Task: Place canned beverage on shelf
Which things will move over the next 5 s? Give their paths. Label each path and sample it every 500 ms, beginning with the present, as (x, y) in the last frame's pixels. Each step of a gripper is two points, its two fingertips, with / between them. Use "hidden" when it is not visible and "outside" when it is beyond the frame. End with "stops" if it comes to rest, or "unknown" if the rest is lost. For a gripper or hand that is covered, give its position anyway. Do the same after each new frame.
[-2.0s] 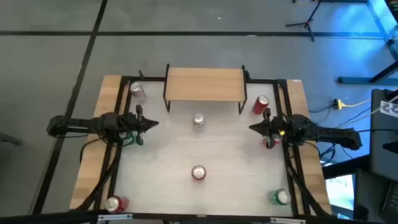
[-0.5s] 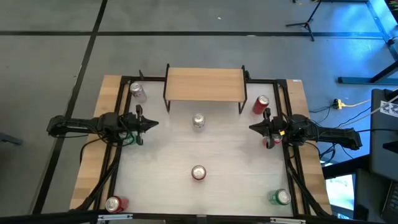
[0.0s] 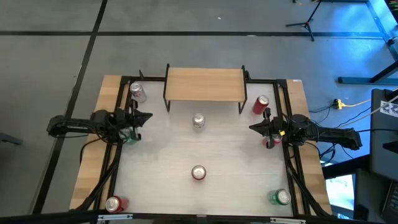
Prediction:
robot's left gripper: (151, 113)/(151, 113) (148, 106)/(148, 106) (153, 104)/(153, 104) stops
robot's right gripper: (249, 127)/(249, 127) (254, 116)/(254, 116) (261, 93)/(262, 92) (268, 85)/(277, 79) (263, 90)/(275, 83) (259, 101)/(268, 94) (258, 104)/(267, 98) (257, 104)/(266, 98) (257, 102)/(266, 95) stops

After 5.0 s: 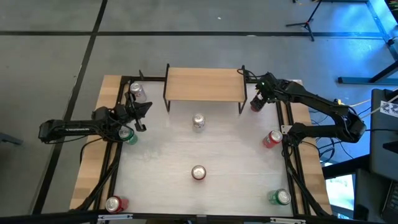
red soda can: (258, 103) (257, 103) (258, 103) (260, 97) (260, 80) (247, 70) (237, 69) stops
robot's right gripper: (254, 102)/(263, 95) (254, 104)/(264, 96) (255, 103)/(263, 97) (258, 97)/(267, 91) (261, 78)/(271, 72) (244, 67)/(253, 61) (234, 68)/(243, 62) (233, 68)/(243, 62) (232, 69)/(243, 61) (240, 68)/(251, 60) (256, 85)/(267, 75)

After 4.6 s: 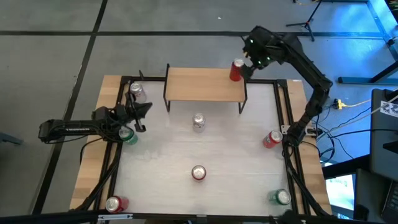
red soda can: (198, 173) (198, 173) (198, 173) (198, 173) (198, 173) (198, 173) (199, 172) (204, 166) (209, 159) (223, 124) (238, 89)
robot's right gripper: (243, 73)/(254, 64) (259, 90)/(269, 80) (236, 119)/(240, 106) (217, 147)/(215, 132) (205, 171)/(200, 155) (198, 183)/(192, 168) (196, 183)/(192, 168) (198, 180)/(194, 167) (208, 166)/(206, 153) (225, 122)/(229, 109) (232, 92)/(239, 83)

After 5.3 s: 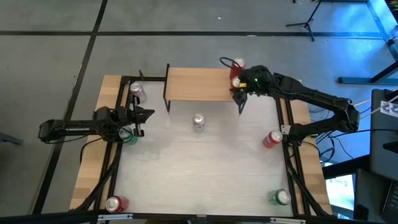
red soda can: (236, 86) (233, 86) (236, 84) (237, 83) (238, 83) (235, 85) (229, 86) (221, 77) (213, 69) stops
robot's right gripper: (230, 89)/(237, 80) (228, 88)/(235, 79) (231, 85)/(238, 77) (231, 86)/(241, 75) (232, 81)/(241, 71) (232, 87)/(240, 78) (227, 87)/(233, 79) (218, 78)/(225, 69) (210, 68)/(219, 60) stops

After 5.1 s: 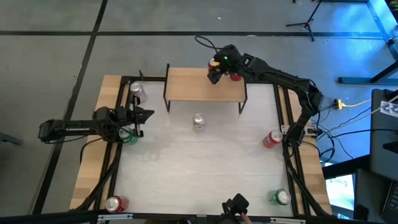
red soda can: (272, 139) (272, 139) (272, 139) (272, 139) (272, 139) (272, 139) (272, 139) (272, 139) (272, 139) hidden (244, 146)
robot's right gripper: (210, 68)/(219, 61) (209, 70)/(217, 63) (209, 71)/(219, 61) (210, 70)/(219, 60) (216, 92)/(224, 78) (241, 126)/(248, 111) (254, 130)/(263, 116) (267, 137)/(277, 127) (270, 140)/(282, 131) (268, 142)/(279, 134) (252, 146)/(257, 137)

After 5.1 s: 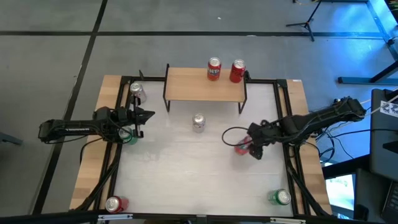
red soda can: (244, 146) hidden hidden hidden hidden hidden (215, 156) (215, 156) hidden hidden hidden
robot's right gripper: (246, 147)/(250, 138) (226, 155)/(226, 144) (218, 162)/(215, 150) (217, 164)/(213, 148) (218, 160)/(219, 143) (217, 156)/(224, 142) (210, 159)/(216, 144) (211, 162)/(217, 148) (211, 162)/(214, 150) (209, 142)/(211, 129) (211, 105)/(215, 91)

